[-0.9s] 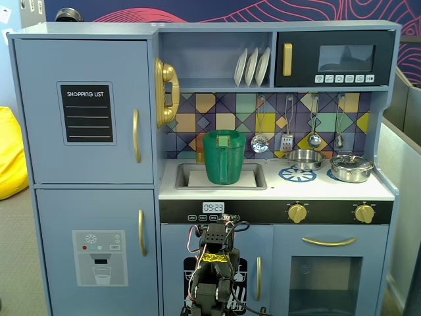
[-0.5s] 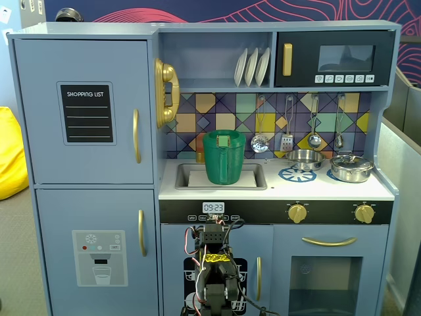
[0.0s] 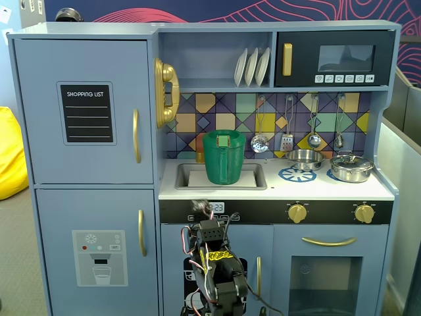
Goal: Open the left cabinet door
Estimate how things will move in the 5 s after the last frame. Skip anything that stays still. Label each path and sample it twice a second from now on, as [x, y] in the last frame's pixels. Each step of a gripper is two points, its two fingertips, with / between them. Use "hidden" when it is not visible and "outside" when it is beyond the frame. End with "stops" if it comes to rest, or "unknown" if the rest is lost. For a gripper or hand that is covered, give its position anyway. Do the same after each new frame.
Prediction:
blue cabinet door with shopping list: [87, 113] [87, 113] [87, 113] [87, 113] [86, 115] [82, 118] [83, 117] [81, 118] [60, 126] [55, 128] [55, 128]
gripper: [207, 261]/[206, 261] [175, 191]/[174, 191] [151, 153]/[148, 154] [137, 135]/[127, 137] [115, 137]/[105, 142] [115, 145]/[107, 151] [154, 151]/[146, 154] [152, 151]/[146, 154] [106, 160]/[101, 164] [171, 180]/[168, 181] [217, 252]/[215, 251]

